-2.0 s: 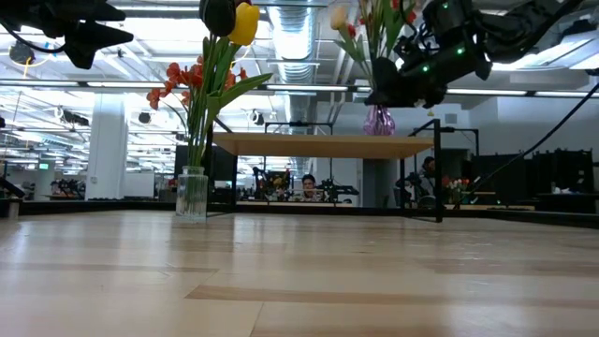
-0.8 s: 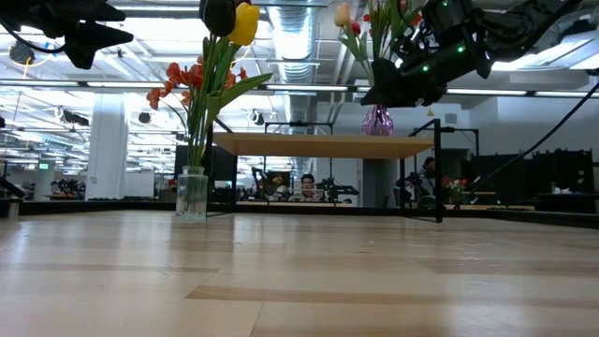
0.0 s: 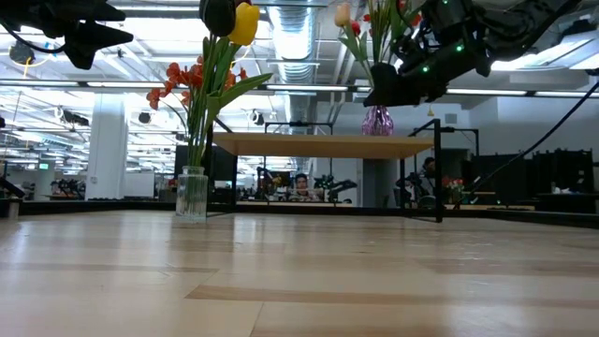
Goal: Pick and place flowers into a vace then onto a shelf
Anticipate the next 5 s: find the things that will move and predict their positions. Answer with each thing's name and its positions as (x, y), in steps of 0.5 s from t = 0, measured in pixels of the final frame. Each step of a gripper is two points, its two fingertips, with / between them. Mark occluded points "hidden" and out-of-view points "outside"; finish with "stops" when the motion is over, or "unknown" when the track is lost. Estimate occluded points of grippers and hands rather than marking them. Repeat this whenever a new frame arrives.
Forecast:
robot's left gripper: (135, 39)/(129, 21) (135, 40)/(129, 22) (135, 40)/(128, 22) (135, 40)/(128, 22) (135, 40)/(129, 22) (135, 38)/(129, 20) (129, 3)/outside (141, 11)/outside outside outside outside
robot's right gripper: (365, 104)/(378, 104) (364, 101)/(378, 102) (368, 96)/(380, 97) (370, 100)/(382, 101) (377, 88)/(389, 89) (401, 74)/(406, 78) (454, 72)/(447, 85) (466, 69)/(461, 87) (467, 74)/(463, 97) (409, 118)/(412, 122) (417, 101)/(418, 103)

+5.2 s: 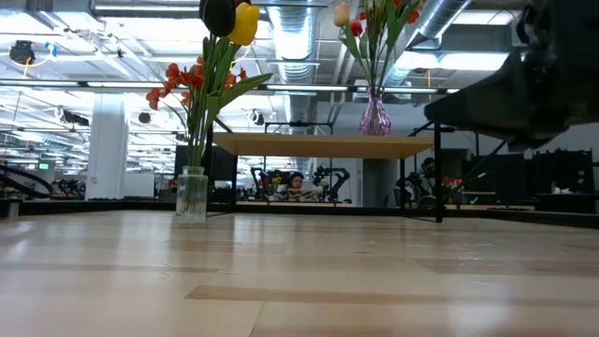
robot's right gripper: (426, 111)/(426, 113) (376, 126)/(377, 127) (296, 128)/(296, 128) (251, 191)/(251, 191) (239, 212)/(239, 212) (186, 173)/(186, 173) (174, 187)/(174, 187) (173, 192)/(173, 192) (175, 183)/(175, 183) (181, 184)/(181, 184) (205, 184)/(205, 184)

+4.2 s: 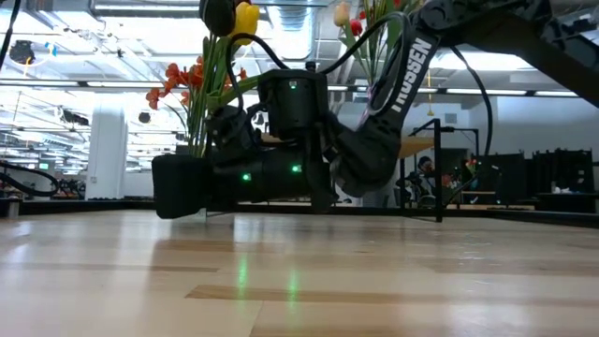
clear ribbed vase with flowers: (192, 195) (192, 194) (193, 194) (192, 194) (186, 194) (187, 194) (178, 193) (176, 194) stops
robot's right gripper: (174, 183)/(174, 183) (189, 184)/(189, 184) (214, 185)/(214, 185) (216, 187)/(216, 187) (180, 181)/(180, 181) (210, 182)/(210, 182) (179, 180)/(179, 180) (188, 180)/(188, 180) (187, 184)/(187, 184) (172, 179)/(172, 179) (173, 193)/(173, 193)

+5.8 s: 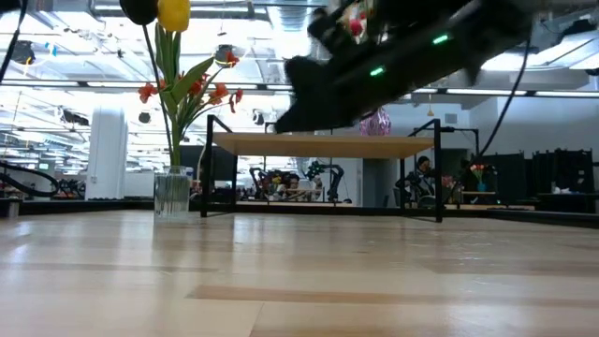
robot's left gripper: outside outside outside outside outside outside (114, 10)/outside (118, 48)/(108, 29) (120, 79)/(116, 67) (116, 111)/(114, 100) (126, 133)/(123, 130)
robot's right gripper: (270, 132)/(270, 132) (347, 115)/(347, 115) (346, 111)/(346, 111) (356, 104)/(356, 104) (363, 88)/(363, 88) (360, 118)/(360, 118) (367, 136)/(367, 136) (368, 138)/(368, 138) (370, 141)/(370, 141) (373, 144)/(373, 144) (375, 148)/(375, 148)

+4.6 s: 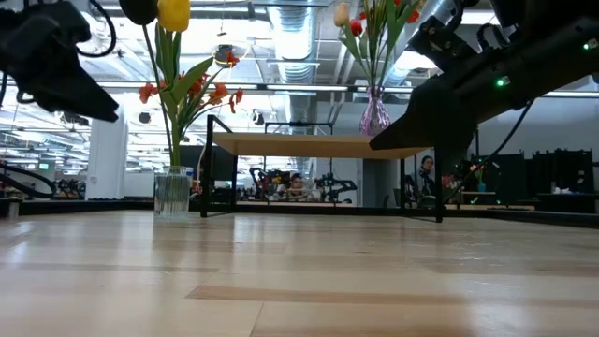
robot's left gripper: (117, 118)/(117, 109) (128, 134)/(124, 131) (136, 147)/(138, 147) (151, 160)/(150, 159) (152, 169)/(154, 167) (155, 169)/(161, 162) (145, 172)/(155, 168) (149, 178)/(162, 175) (155, 185)/(171, 185) (159, 190)/(179, 190) (161, 187)/(183, 186)
robot's right gripper: (373, 144)/(373, 144) (375, 148)/(375, 148) (374, 148)/(374, 148) (376, 146)/(376, 146) (377, 146)/(377, 146) (377, 146)/(377, 146) (380, 151)/(380, 151) stops

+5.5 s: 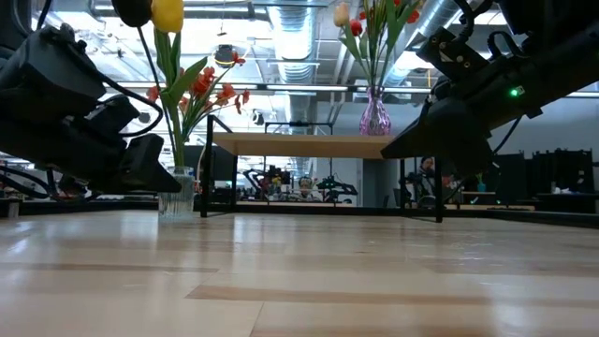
robot's left gripper: (159, 193)/(181, 191) (152, 196)/(174, 195) (153, 198)/(177, 198) (165, 193)/(189, 194) (165, 197)/(189, 198) (165, 196)/(188, 197) (170, 197)/(184, 197) (166, 200)/(180, 200) (160, 202)/(173, 201) (158, 202)/(175, 200) (158, 200)/(187, 199)

